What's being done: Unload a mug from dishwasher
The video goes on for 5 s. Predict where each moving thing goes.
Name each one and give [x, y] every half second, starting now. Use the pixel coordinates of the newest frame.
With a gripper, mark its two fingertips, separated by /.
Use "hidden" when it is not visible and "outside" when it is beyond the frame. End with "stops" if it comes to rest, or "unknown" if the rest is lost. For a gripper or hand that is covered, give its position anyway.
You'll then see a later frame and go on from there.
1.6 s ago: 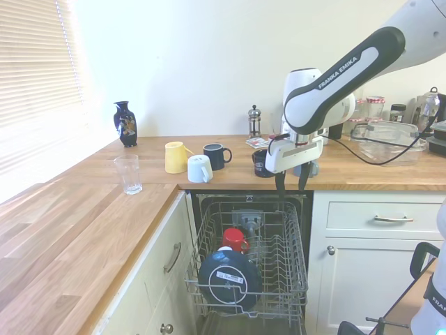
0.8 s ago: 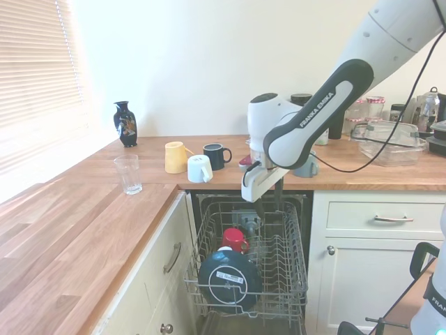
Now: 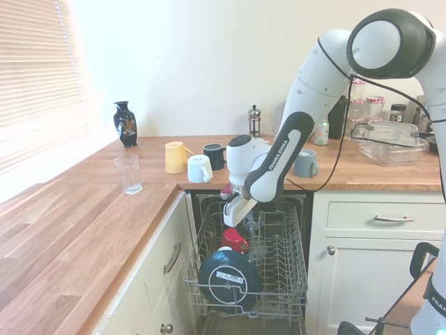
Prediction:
red mug: [235, 241] [235, 241] [235, 241] [235, 241] [235, 241] [234, 241] [232, 240] [231, 239] [231, 239] [233, 235] [238, 225]
gripper: [255, 221]/[242, 236] [252, 232]/[240, 247] [248, 235]/[236, 249] [245, 241]/[234, 255] [245, 241]/[235, 254] [243, 241]/[233, 254] [240, 243]/[233, 252] [239, 246]/[236, 249] [238, 247]/[237, 247] [240, 247]/[239, 248] [246, 231]/[246, 232]

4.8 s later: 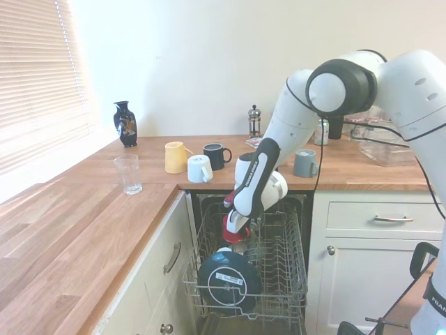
red mug: [236, 229] [242, 220] [249, 211] [254, 198] [261, 182] [275, 173] [286, 167] [290, 166] [291, 163] [288, 159] [287, 158]
gray-blue mug: [305, 163] [305, 163] [305, 163] [305, 163] [305, 163] [305, 163] [306, 163] [309, 162] [312, 161] stops
gripper: [244, 235]/[244, 236] [251, 226]/[250, 227] [260, 220]/[259, 221] [264, 205]/[264, 206] [271, 187]/[271, 188] [288, 182]/[287, 182] [297, 177]/[296, 178] [299, 175]/[299, 175] [300, 171]/[299, 172] [295, 167]/[294, 167] [296, 167]/[295, 167]

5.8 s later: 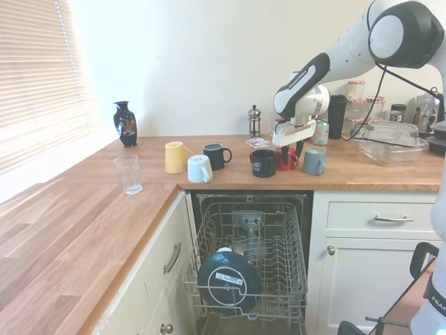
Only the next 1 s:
gripper: [294, 161]/[285, 165] [301, 144]/[287, 148] [307, 138]/[292, 144]

